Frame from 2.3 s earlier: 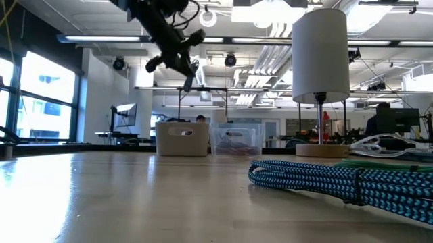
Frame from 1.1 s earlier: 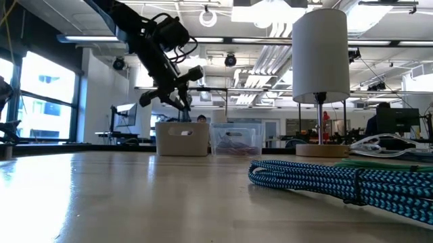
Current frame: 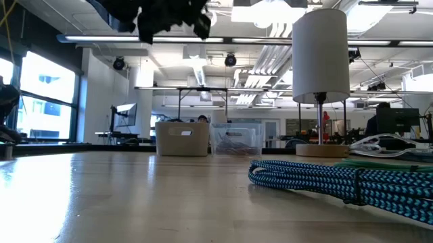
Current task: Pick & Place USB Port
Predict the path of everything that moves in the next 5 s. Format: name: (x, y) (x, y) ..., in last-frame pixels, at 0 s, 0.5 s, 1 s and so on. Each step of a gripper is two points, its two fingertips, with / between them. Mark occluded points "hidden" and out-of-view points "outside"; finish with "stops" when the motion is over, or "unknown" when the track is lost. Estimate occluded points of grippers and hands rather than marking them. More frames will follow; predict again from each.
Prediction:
green cable bundle: (395, 169) (395, 169) (395, 169) (395, 169) (395, 169) (395, 169) (395, 169) (387, 167) (379, 166) stops
robot's left gripper: outside outside outside outside outside (76, 21)/(75, 20) (87, 29)/(87, 29) (127, 10)/(127, 10) outside outside outside

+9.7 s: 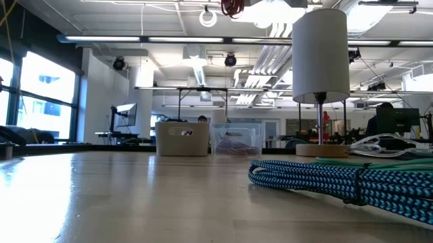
red cable bundle: (232, 3) hidden hidden hidden hidden hidden (230, 20) (222, 52) (219, 77) (221, 88) (231, 97)
robot's left gripper: outside outside outside outside outside outside (153, 21)/(145, 21) (133, 29)/(122, 28) (129, 30)/(117, 28) stops
robot's right gripper: outside outside outside outside outside outside (221, 23)/(222, 23) (216, 56)/(217, 56) (215, 79)/(216, 79) (218, 91)/(219, 91) (228, 100)/(230, 100)

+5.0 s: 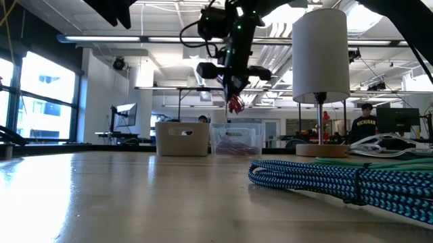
red cable bundle: (231, 97) (232, 108) (227, 142) stops
green cable bundle: (379, 166) (379, 166) (379, 166) (379, 166) (379, 166) (379, 166) (379, 166) (378, 166) (376, 166) (375, 166) (335, 153)
robot's left gripper: (128, 29)/(116, 26) (127, 28)/(115, 25) (125, 29)/(113, 26) (115, 31)/(101, 27) (138, 25)/(128, 21) outside (164, 21)/(145, 12) (178, 15)/(161, 5) (179, 19)/(165, 9) (179, 21)/(165, 11) (179, 18)/(166, 7)
robot's right gripper: (228, 100)/(230, 100) (229, 101)/(233, 101) (212, 99)/(220, 100) (209, 25)/(212, 33) outside outside (403, 13)/(392, 24) (406, 101)/(396, 109) (415, 160)/(407, 164) (389, 176)/(384, 178) (378, 184)/(378, 184)

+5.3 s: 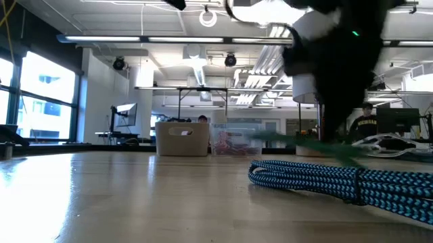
green cable bundle: (311, 146) (276, 123) (241, 101) (229, 102) (232, 121) (232, 135) (232, 139) stops
robot's left gripper: (180, 9)/outside (166, 7)/(156, 3) (161, 5)/(153, 6) (156, 7)/(148, 9) (154, 8)/(145, 10) (150, 10)/(140, 11) (141, 12)/(129, 12) (138, 11)/(127, 7) (135, 9)/(124, 3) (118, 22)/(104, 15) (108, 34)/(91, 29)
robot's right gripper: (337, 156)/(337, 156) (246, 69)/(246, 69) (235, 70)/(235, 70) (230, 105)/(230, 105) (237, 115)/(237, 115) (228, 111)/(232, 112) (227, 48)/(229, 53) outside/(296, 6) outside (366, 42)/(354, 74) (372, 185)/(365, 189)

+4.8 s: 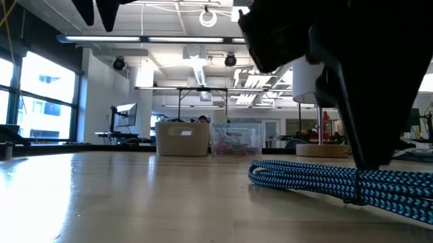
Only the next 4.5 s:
blue-black braided cable bundle: (353, 186) (354, 188) (350, 189) (336, 185) hidden hidden hidden hidden hidden hidden
robot's left gripper: (108, 31)/(91, 26) (110, 34)/(93, 29) (114, 34)/(97, 30) (123, 29)/(106, 23) outside outside outside outside outside outside
robot's right gripper: (378, 162)/(369, 168) (355, 180)/(351, 188) (361, 224)/(356, 223) (379, 228)/(378, 227) outside outside outside outside outside outside

